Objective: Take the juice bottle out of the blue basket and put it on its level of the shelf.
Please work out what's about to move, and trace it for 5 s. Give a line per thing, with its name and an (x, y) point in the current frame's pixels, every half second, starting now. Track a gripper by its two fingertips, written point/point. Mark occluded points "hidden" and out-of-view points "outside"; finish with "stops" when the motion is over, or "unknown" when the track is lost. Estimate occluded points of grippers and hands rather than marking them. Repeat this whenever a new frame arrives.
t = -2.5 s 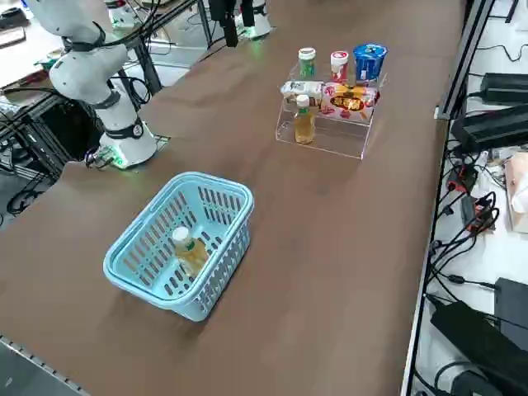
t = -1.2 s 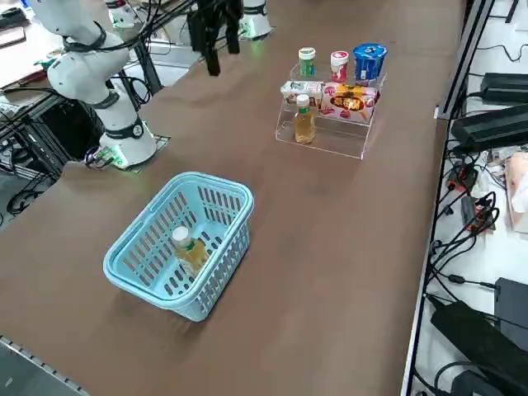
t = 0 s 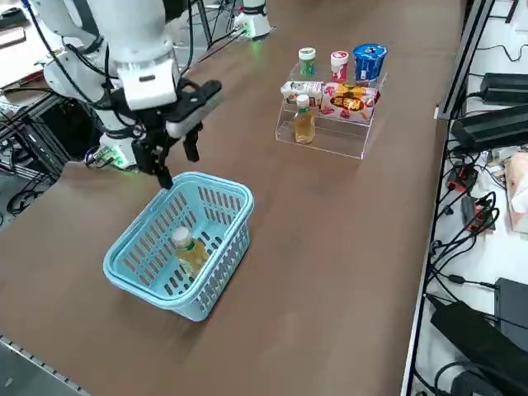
gripper: (167, 185)/(194, 159) (165, 213)/(190, 185) (170, 236)/(192, 206) (174, 240)/(196, 210) (177, 244)/(199, 214) (178, 251)/(200, 221) (179, 253)/(201, 224) (182, 254)/(202, 225) (183, 254)/(202, 228) stops

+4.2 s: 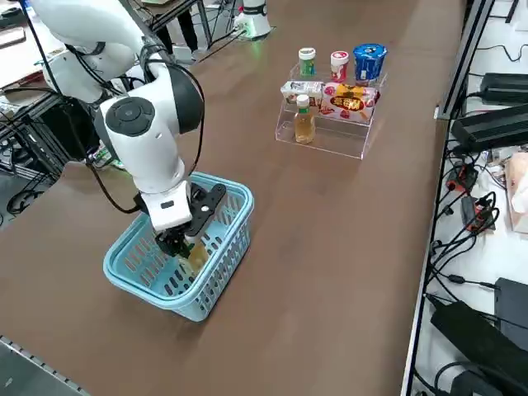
juice bottle with white cap: (191, 254) (191, 254) (191, 254) (191, 254) (191, 254) (191, 254) (191, 254) (191, 254) (191, 253) (191, 252) (193, 243)
gripper: (184, 255)/(202, 229) (185, 255)/(202, 230) (185, 256)/(202, 231) (185, 256)/(203, 231) (182, 257)/(200, 232) (181, 257)/(199, 232) (180, 257)/(198, 232) (179, 257)/(196, 233) (179, 256)/(196, 234) (181, 254)/(193, 237) (182, 249)/(193, 231)

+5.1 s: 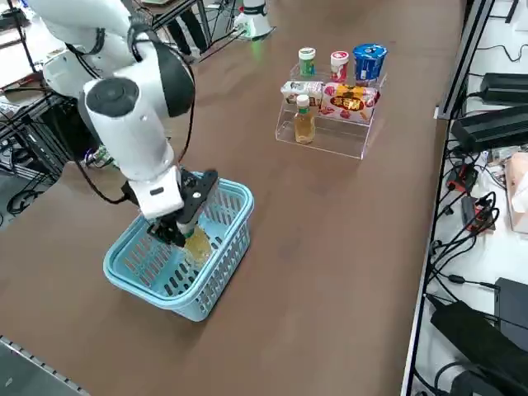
juice bottle with white cap: (194, 240) (220, 197) (246, 154) (271, 111) (295, 111) (318, 111) (329, 113) (334, 116) (336, 117) (337, 118) (337, 122)
gripper: (181, 243)/(192, 225) (182, 197)/(192, 179) (216, 150)/(221, 133) (269, 107)/(266, 94) (305, 97)/(297, 87) (327, 100)/(315, 93) (338, 106)/(324, 100) (342, 108)/(328, 104) (343, 111)/(329, 107) (346, 110)/(331, 106) (345, 114)/(330, 111)

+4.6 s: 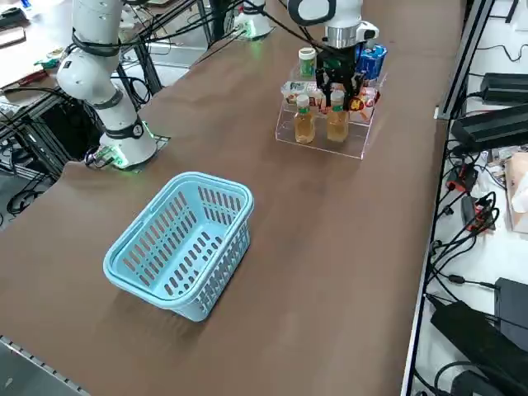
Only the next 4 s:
gripper: (346, 110)/(331, 107) (344, 116)/(329, 112) (345, 119)/(330, 115) (358, 110)/(331, 104) (355, 90)/(326, 82) (343, 70)/(320, 56) (314, 56)/(307, 36) (278, 52)/(286, 32) (253, 56)/(267, 35)

